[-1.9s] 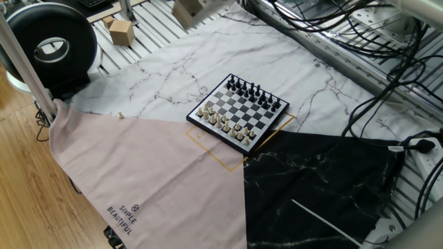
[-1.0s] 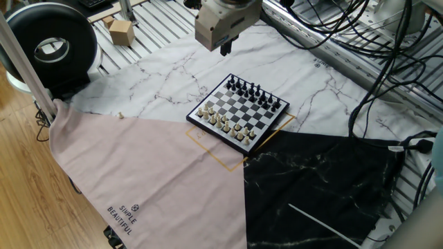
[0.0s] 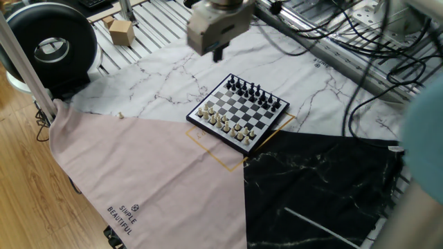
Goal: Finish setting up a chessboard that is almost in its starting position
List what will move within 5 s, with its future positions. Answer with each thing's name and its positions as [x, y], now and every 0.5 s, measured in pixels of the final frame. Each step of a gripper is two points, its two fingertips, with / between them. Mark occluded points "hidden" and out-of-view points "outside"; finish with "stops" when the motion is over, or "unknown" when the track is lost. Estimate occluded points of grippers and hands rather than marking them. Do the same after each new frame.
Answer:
gripper: [218, 58]/[220, 57] [181, 67]/[183, 66] [161, 81]/[163, 80] [145, 76]/[147, 75] [124, 77]/[130, 73] [110, 96]/[116, 91] [112, 107]/[117, 102] [122, 106]/[128, 100] [122, 108]/[128, 103] [118, 115]/[124, 110] [117, 116]/[123, 111]

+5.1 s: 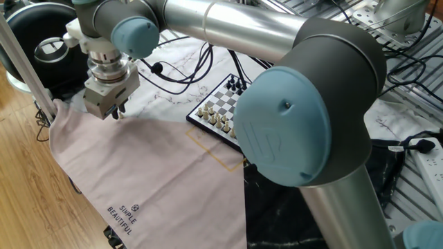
white chess pawn: [120, 116] [120, 116] [122, 114] [136, 105] [170, 95] [192, 95] [204, 94] [215, 101] [225, 110] [232, 116] [231, 119]
gripper: [117, 115]/[123, 110] [118, 114]/[120, 112] [120, 113]/[122, 111] [137, 99]/[138, 97] [180, 92]/[181, 90] [195, 92]/[197, 91] [205, 90]/[207, 89] [229, 98]/[230, 96] [229, 107]/[231, 106] [232, 114]/[234, 112] [232, 118]/[233, 116]

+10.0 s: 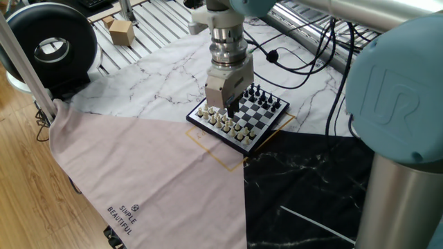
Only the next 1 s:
gripper: [233, 115]/[237, 111] [225, 97]/[227, 95] [207, 69]/[209, 68]

